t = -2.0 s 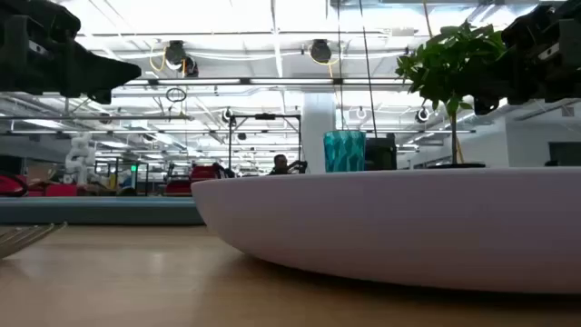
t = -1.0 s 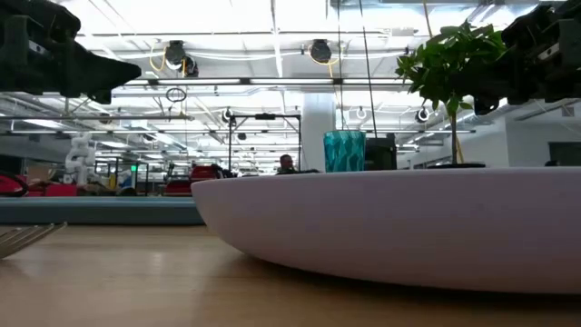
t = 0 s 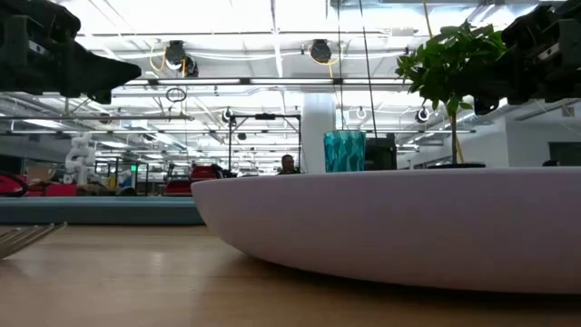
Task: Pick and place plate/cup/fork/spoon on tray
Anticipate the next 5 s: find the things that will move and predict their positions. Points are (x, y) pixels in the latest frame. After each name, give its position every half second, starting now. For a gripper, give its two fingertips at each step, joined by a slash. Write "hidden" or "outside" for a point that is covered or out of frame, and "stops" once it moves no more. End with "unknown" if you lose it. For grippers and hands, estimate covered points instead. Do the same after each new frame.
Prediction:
teal textured cup: (345, 170) (345, 170) (345, 170) (345, 170) (345, 170) (345, 170) (345, 170) (345, 170) (345, 170) (343, 165) (331, 139)
robot's left gripper: (140, 72)/(138, 71) (140, 72)/(138, 71) (140, 72)/(138, 71) (139, 48)/(137, 47) outside outside (330, 48)/(331, 48) (343, 95)/(343, 99) (348, 118)/(344, 124) (339, 138)/(335, 142) (333, 126)/(333, 127)
robot's right gripper: (449, 89)/(449, 89) (449, 89)/(449, 89) (447, 90)/(447, 90) (447, 91)/(447, 91) (447, 88)/(447, 88) (446, 82)/(446, 82) (444, 111)/(444, 111) (443, 131)/(443, 131) stops

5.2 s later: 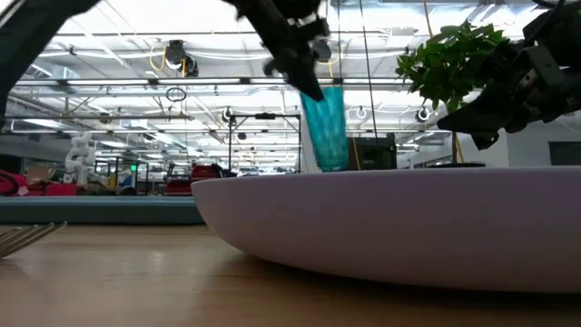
teal textured cup: (326, 128) (263, 110) (236, 117) (234, 140) (233, 160) (236, 168) stops
robot's left gripper: (318, 99)/(318, 99) (244, 63)/(244, 63) (240, 108)/(240, 108) (238, 129)/(238, 130) (236, 138)/(236, 138) (242, 145)/(242, 146) (243, 139)/(243, 141) (242, 98)/(244, 98) (242, 42)/(234, 32) outside outside
robot's right gripper: (442, 133)/(442, 133) (441, 130)/(441, 130) (440, 131)/(440, 131) (440, 131)/(440, 131) (440, 131)/(440, 131) (440, 131)/(440, 131) (440, 131)/(440, 131) (441, 131)/(441, 131) (489, 90)/(486, 95) outside outside

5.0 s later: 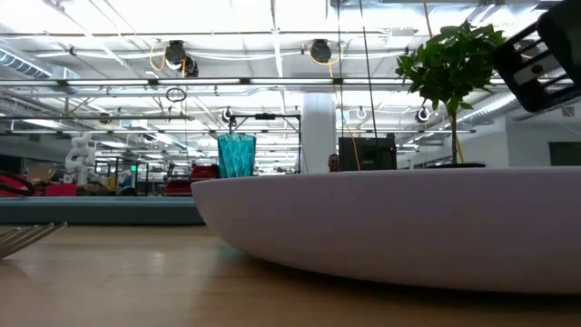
lilac plate: (445, 227) (445, 227) (445, 227) (448, 222) (452, 197) (417, 137) (358, 92) (302, 82) (252, 94) (202, 114) (161, 146)
robot's left gripper: outside (199, 98)/(173, 91) (226, 96)/(205, 95) (242, 97)/(225, 99) (246, 37)/(229, 29) (226, 8)/outside outside outside outside outside outside
robot's right gripper: outside outside outside outside outside outside (443, 27)/(443, 27) (336, 37)/(336, 37) (282, 50)/(282, 50) (196, 85)/(196, 85) (146, 130)/(146, 130)

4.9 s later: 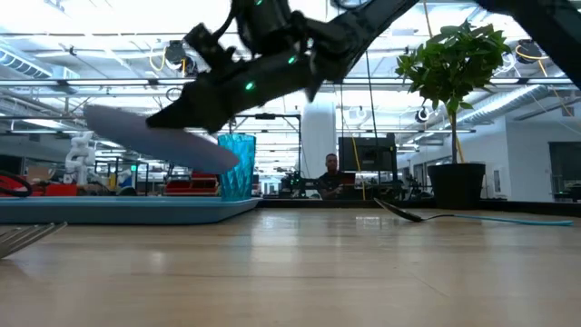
lilac plate: (161, 140) (160, 173) (160, 169) (159, 181) (161, 192) (157, 195) stops
robot's left gripper: outside outside outside outside outside outside outside (65, 50)/outside outside outside outside
robot's right gripper: (152, 121)/(152, 121) (149, 157)/(149, 157) (150, 154)/(150, 154) (152, 162)/(153, 161) (149, 151)/(153, 149) (207, 101)/(209, 105) (330, 82)/(326, 89) (374, 48)/(368, 60) (376, 46)/(374, 57) stops

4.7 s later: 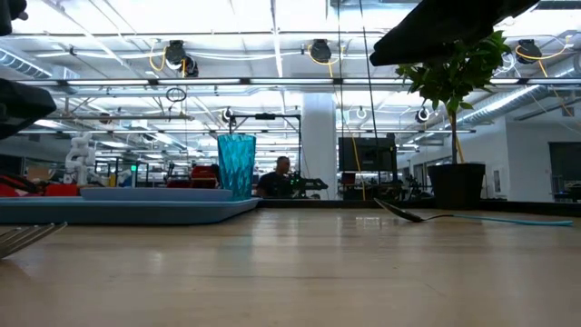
fork with orange handle: (20, 242) (23, 226) (26, 216) (29, 221) (32, 229) (30, 230) (32, 222) (36, 202) (148, 68) (183, 92) (194, 99)
robot's left gripper: outside outside outside outside outside outside outside (22, 204)/(15, 207) (162, 76)/(160, 78) (193, 97)/(191, 99) (206, 106)/(205, 108)
robot's right gripper: (378, 48)/(374, 57) (377, 47)/(374, 56) (377, 46)/(373, 55) (377, 46)/(373, 55) (377, 46)/(373, 55) (377, 46)/(373, 55) (377, 44)/(373, 53) (369, 18)/(365, 30) outside/(324, 2) (280, 48)/(277, 58) (271, 93)/(270, 93)

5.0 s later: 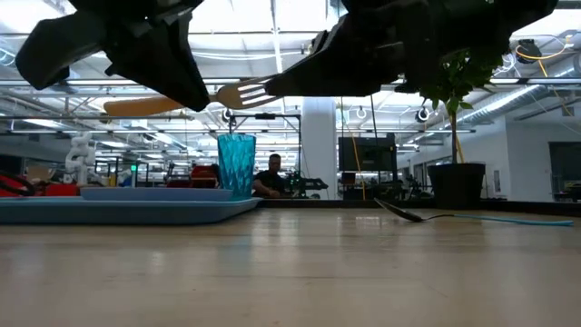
fork with orange handle: (194, 99) (189, 104) (189, 104) (197, 98) (201, 96) (198, 96) (178, 101) (139, 151) (137, 190) stops
robot's left gripper: (206, 106)/(205, 108) (196, 104)/(175, 102) (220, 81)/(207, 74) (234, 91)/(228, 84) (229, 125)/(221, 122) (233, 122)/(231, 121) (224, 123)/(223, 122) (171, 181)/(169, 182) (167, 218)/(166, 220) (172, 218)/(170, 219) (171, 214)/(170, 215)
robot's right gripper: (271, 93)/(270, 93) (277, 94)/(277, 94) (279, 106)/(279, 106) (276, 101)/(276, 101) (277, 99)/(277, 99) (277, 100)/(277, 100) (275, 101)/(273, 95) (283, 88)/(278, 73) (283, 79)/(280, 68) (281, 79)/(278, 69) (277, 77)/(275, 67)

